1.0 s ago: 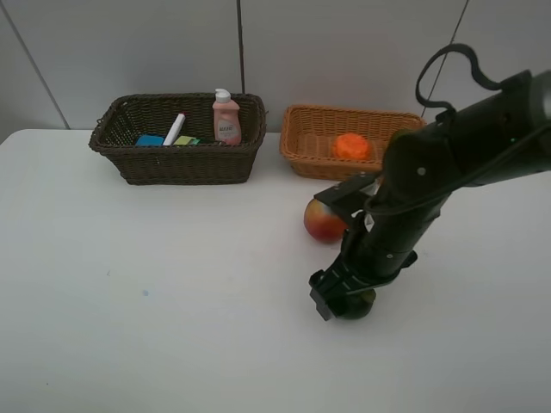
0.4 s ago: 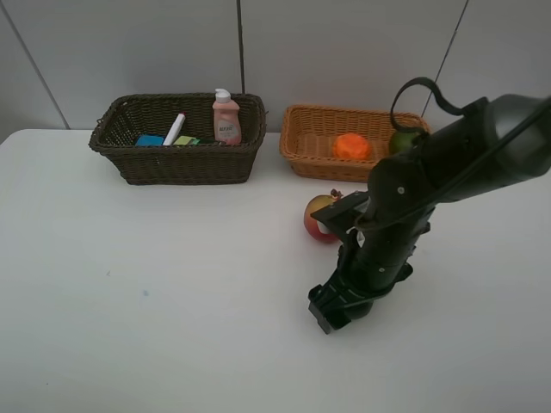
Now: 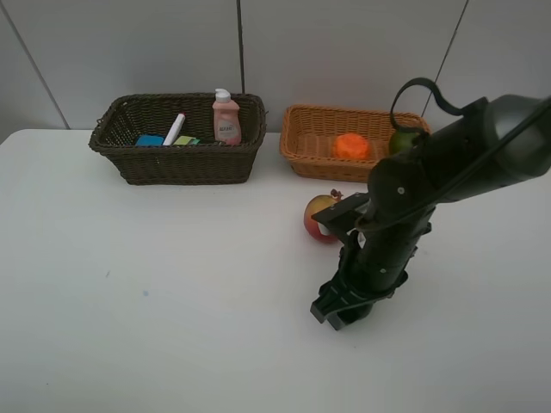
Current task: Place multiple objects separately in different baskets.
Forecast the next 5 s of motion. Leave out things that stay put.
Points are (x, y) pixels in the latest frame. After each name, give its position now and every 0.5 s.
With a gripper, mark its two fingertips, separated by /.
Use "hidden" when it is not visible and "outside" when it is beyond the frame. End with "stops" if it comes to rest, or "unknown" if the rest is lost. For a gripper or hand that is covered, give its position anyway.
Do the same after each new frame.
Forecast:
dark green avocado: (354, 300) (355, 267) (382, 89) (397, 139) (383, 152) (382, 152) hidden hidden (382, 152) stops
red pomegranate: (327, 218) (327, 218) (327, 218) (327, 218) (327, 218) (327, 218) (327, 218) (328, 218) (328, 219) (328, 198) (325, 115)
black robot gripper: (336, 329)/(373, 301) (336, 294)/(374, 269) (359, 105)/(402, 98) (378, 143)/(417, 145) (364, 135)/(417, 140) (333, 161)/(392, 160) (301, 211)/(359, 198) (301, 232)/(355, 216) (303, 243)/(352, 225) (306, 224)/(350, 206) (298, 131)/(347, 118)

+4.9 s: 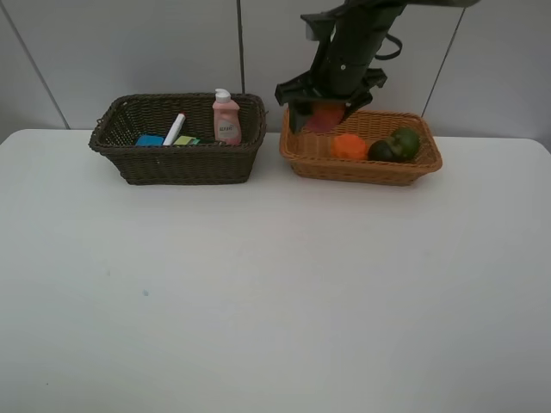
red pomegranate: (324, 114) (332, 122) (318, 136) stops
black robot gripper: (294, 132)/(345, 118) (314, 126)/(357, 120) (320, 124)/(368, 117) (456, 54)/(519, 62) (542, 118)/(549, 127) outside outside outside outside outside outside

